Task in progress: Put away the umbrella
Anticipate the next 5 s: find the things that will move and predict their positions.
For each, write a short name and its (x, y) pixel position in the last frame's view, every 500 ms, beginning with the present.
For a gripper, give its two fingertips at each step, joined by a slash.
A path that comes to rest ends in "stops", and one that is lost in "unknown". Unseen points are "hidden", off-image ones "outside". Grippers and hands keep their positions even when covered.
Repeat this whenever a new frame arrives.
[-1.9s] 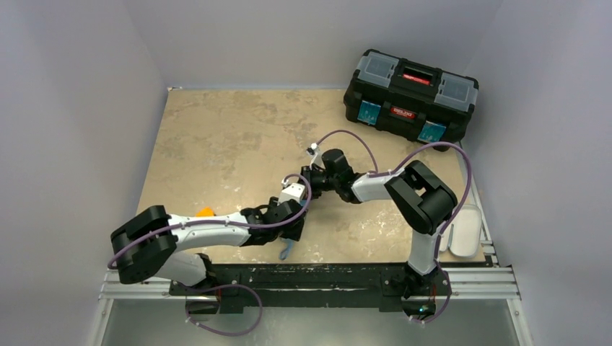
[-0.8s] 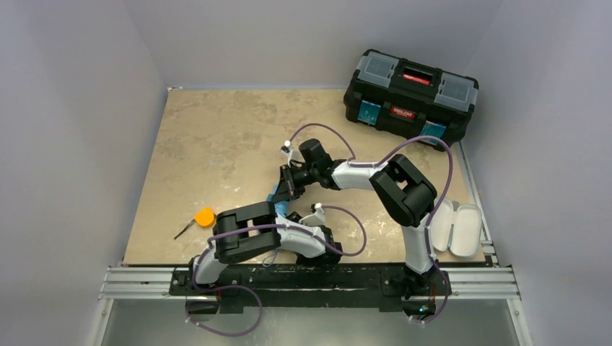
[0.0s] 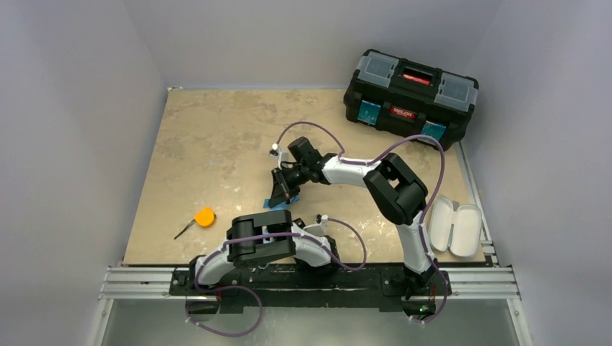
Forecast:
robot's right gripper: (270, 206)/(270, 206) (269, 207)/(270, 206) (268, 199)/(270, 198) (272, 184)/(280, 179) (287, 189)/(288, 189) (284, 201)/(285, 201) (290, 187)/(292, 185) (290, 201)/(291, 201) (286, 205)/(287, 205) stops

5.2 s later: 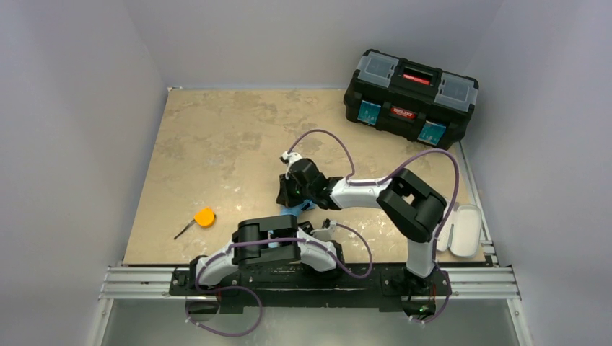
blue folded umbrella: (287, 222) (291, 219) (296, 215) (299, 213) (299, 214) (298, 215) (298, 216) (293, 215) (289, 196) (295, 156) (296, 156)
robot's left gripper: (276, 225)/(279, 230) (276, 226)/(280, 231) (290, 214)/(307, 229) (289, 213)/(313, 228) (234, 203)/(264, 212) (217, 207)/(247, 215) (215, 206)/(245, 214) (214, 205)/(245, 213) (212, 205)/(243, 212) stops
robot's right gripper: (280, 200)/(281, 200) (268, 167)/(288, 161) (317, 175)/(342, 177) (311, 195)/(333, 200) (296, 202)/(317, 209) (293, 199)/(314, 209) (294, 197)/(308, 204) (291, 204)/(298, 206) (285, 188)/(292, 188) (287, 149)/(294, 146) (287, 149)/(294, 145)

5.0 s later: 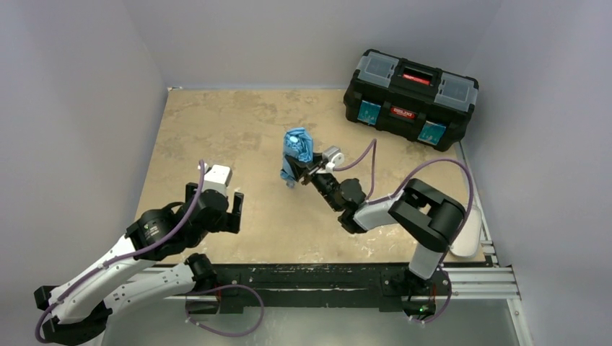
blue folded umbrella: (296, 156) (300, 172) (325, 126) (371, 86) (391, 68) (365, 76) (328, 91) (289, 141) (278, 166) stops
robot's left gripper: (210, 206)/(239, 213) (211, 207)/(240, 214) (236, 206)/(261, 215) (312, 197)/(333, 207) (380, 192)/(399, 200) (394, 203)/(412, 210) (311, 230)/(328, 240) (245, 225)/(265, 233) (220, 205)/(244, 212) stops
robot's right gripper: (287, 154)/(294, 149) (290, 188)/(297, 184) (323, 122)/(333, 120) (364, 77)/(376, 77) (388, 57)/(398, 58) (377, 80)/(385, 79) (321, 88)/(329, 86) (277, 151)/(282, 152) (271, 163)/(277, 164) (280, 154)/(302, 154) (367, 164)/(396, 172)

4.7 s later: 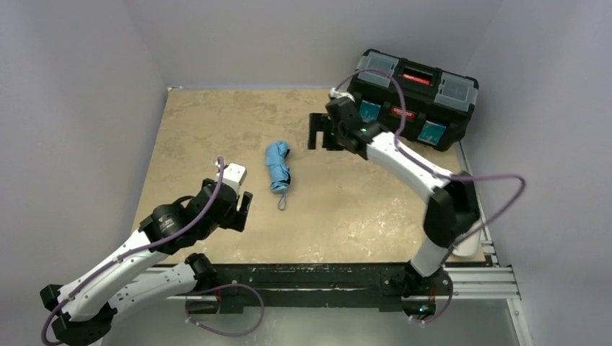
blue folded umbrella: (278, 167) (278, 167) (278, 167) (278, 167) (278, 167) (278, 167) (278, 167) (278, 167) (278, 167) (280, 169) (299, 163)
beige clamshell umbrella case: (455, 227) (455, 227) (453, 226) (424, 219) (395, 212) (343, 204) (335, 208) stops
robot's right gripper: (310, 144)/(337, 144) (395, 180)/(421, 193) (422, 187)/(442, 208) (434, 194)/(436, 196) (386, 186)/(386, 187) (320, 181)/(320, 181) (297, 183)/(316, 186) (269, 156)/(294, 156) (270, 165)/(294, 164) (273, 166)/(281, 166) (294, 150)/(301, 151)

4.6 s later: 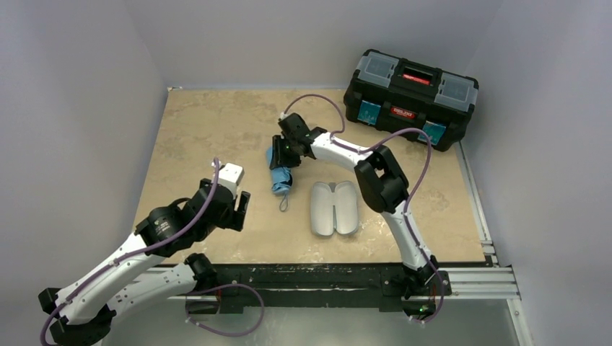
blue folded umbrella: (280, 169) (307, 160) (334, 151) (339, 151) (327, 170) (326, 188) (321, 203) (317, 211) stops
beige clamshell umbrella case: (335, 208) (335, 208) (335, 208) (333, 209) (330, 210) (331, 215) (329, 218) (327, 220) (327, 218) stops
robot's left gripper: (221, 203)/(244, 211) (246, 202)/(265, 210) (298, 197)/(308, 201) (311, 203)/(312, 204) (309, 206)/(310, 206) (307, 208)/(308, 208) (304, 211)/(305, 211) (304, 212)/(305, 212) (302, 210)/(303, 210) (302, 210)/(302, 210) (297, 207)/(303, 207)
robot's right gripper: (274, 167)/(281, 167) (306, 137)/(313, 139) (329, 150)/(335, 152) (335, 150)/(340, 152) (319, 166)/(324, 168) (318, 185)/(323, 187) (309, 203)/(314, 203) (308, 211)/(315, 212) (305, 202)/(322, 206) (319, 191)/(342, 195) (351, 194)/(372, 202)

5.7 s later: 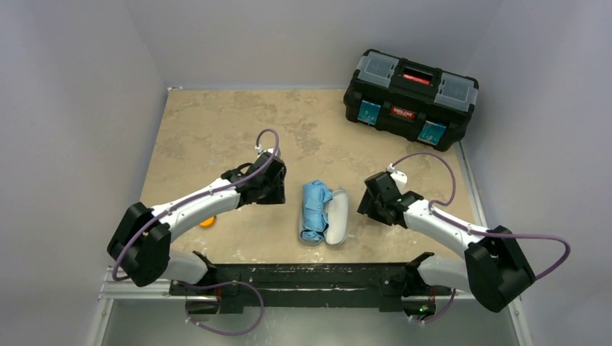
blue folded umbrella: (315, 211) (315, 211) (311, 211) (307, 211) (304, 211) (303, 211) (299, 212) (294, 214) (291, 215) stops
beige clamshell umbrella case: (324, 215) (323, 215) (318, 214) (313, 213) (308, 212) (307, 211) (303, 212) (300, 214) (296, 215) stops
robot's left gripper: (273, 199)/(283, 199) (282, 207)/(291, 207) (291, 204)/(300, 205) (283, 204)/(292, 205) (280, 189)/(290, 190) (289, 191)/(299, 192) (288, 189)/(299, 190) (266, 182)/(293, 183) (263, 199)/(289, 201) (266, 218)/(290, 216) (274, 217)/(293, 210)
robot's right gripper: (362, 209)/(378, 216) (348, 204)/(363, 209) (331, 198)/(345, 202) (322, 199)/(337, 202) (321, 197)/(336, 200) (320, 196)/(336, 199) (316, 195)/(335, 198) (310, 195)/(328, 197) (300, 196)/(318, 198) (293, 203)/(310, 204) (291, 203)/(308, 205)

